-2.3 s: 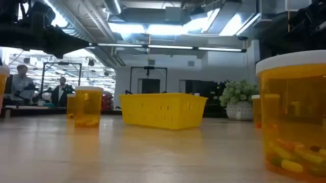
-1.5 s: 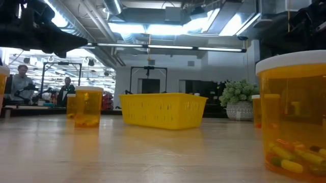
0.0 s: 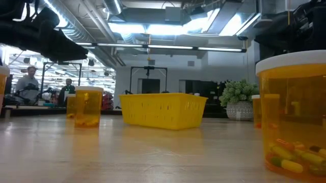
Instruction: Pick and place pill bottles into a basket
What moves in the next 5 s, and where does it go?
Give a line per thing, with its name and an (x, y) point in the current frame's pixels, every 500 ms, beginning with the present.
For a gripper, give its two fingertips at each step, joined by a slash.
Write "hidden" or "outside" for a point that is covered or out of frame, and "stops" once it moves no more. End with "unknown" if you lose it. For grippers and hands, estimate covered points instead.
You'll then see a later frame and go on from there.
robot's left gripper: (86, 58)/(87, 53) (83, 67)/(83, 62) (70, 75)/(72, 69) (61, 88)/(65, 84) (59, 90)/(67, 91) (57, 97)/(67, 101) (62, 97)/(74, 100) (69, 98)/(81, 102) (74, 104)/(86, 107) stops
robot's right gripper: (254, 36)/(254, 36) (254, 37)/(254, 37) (254, 37)/(254, 38) (254, 38)/(254, 38) (254, 41)/(254, 42) stops

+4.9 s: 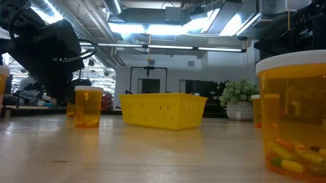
small amber pill bottle: (72, 106) (81, 95) (95, 72) (106, 56) (116, 54) (125, 51) (153, 56) (156, 74) (157, 87) (157, 94) (156, 99)
robot's left gripper: (77, 104)/(85, 106) (87, 99)/(94, 102) (104, 70)/(107, 70) (109, 56)/(110, 53) (116, 52)/(115, 49) (133, 53)/(133, 47) (160, 58)/(160, 53) (161, 74)/(161, 70) (163, 87)/(163, 85) (162, 94)/(163, 94) (160, 96)/(161, 96)
robot's right gripper: (254, 43)/(254, 43) (254, 43)/(254, 43) (254, 43)/(254, 43) (254, 40)/(254, 40) (254, 34)/(254, 35) (254, 37)/(254, 37) (254, 38)/(254, 38) (254, 42)/(254, 42) stops

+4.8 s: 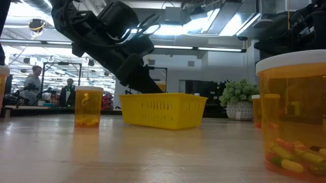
small amber pill bottle: (156, 98) (154, 101) (154, 105) (154, 106) stops
robot's left gripper: (160, 95)/(162, 95) (159, 96)/(161, 96) (159, 96)/(161, 96) (159, 96)/(161, 96) (162, 92)/(163, 93) (161, 65)/(161, 63) (141, 39)/(140, 37) (128, 40)/(128, 40) (123, 44)/(123, 44) stops
robot's right gripper: (254, 43)/(254, 43) (254, 43)/(254, 43) (254, 43)/(254, 43) (254, 43)/(254, 43) (254, 43)/(254, 43) (254, 43)/(254, 43) (255, 47)/(255, 47) (256, 48)/(256, 48) (258, 62)/(258, 62) (268, 67)/(262, 71) (284, 79)/(272, 85)

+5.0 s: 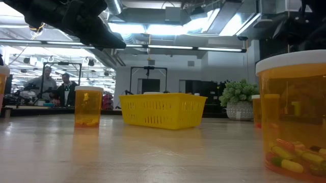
small amber pill bottle: (263, 111) (263, 111) (263, 111) (263, 111) (263, 111) (263, 111) (263, 111) (262, 109) (256, 86) (242, 65) (223, 57)
robot's right gripper: (284, 79)/(272, 85) (283, 87)/(273, 92) (277, 100)/(268, 101) (272, 100)/(264, 102) (264, 105)/(259, 104) (262, 103)/(257, 103) (262, 103)/(258, 103) (261, 102)/(257, 102) (255, 74)/(250, 79) (240, 49)/(235, 57) (225, 42)/(219, 51)

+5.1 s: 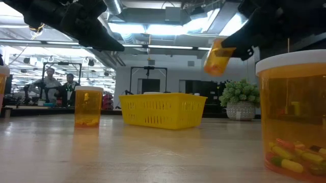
small amber pill bottle: (219, 56) (198, 66) (178, 75) (174, 92) (173, 97) (173, 100) (172, 103) (172, 105) (172, 106) (172, 107) (172, 109)
robot's right gripper: (218, 44)/(213, 53) (186, 55)/(184, 59) (175, 66)/(174, 70) (170, 83)/(169, 85) (170, 87)/(168, 88) (169, 87)/(168, 87) (169, 93)/(168, 92) (169, 96)/(167, 94) stops

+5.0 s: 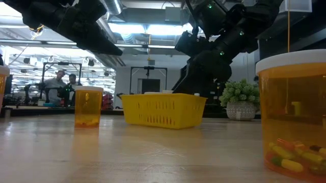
robot's right gripper: (170, 97)/(168, 96) (171, 100)/(169, 96) (171, 92)/(169, 89) (183, 54)/(180, 58) (201, 65)/(199, 68) (203, 76)/(205, 77) (196, 90)/(200, 91) (185, 100)/(190, 99) (185, 101)/(191, 100) (180, 105)/(186, 104) (178, 104)/(184, 103)

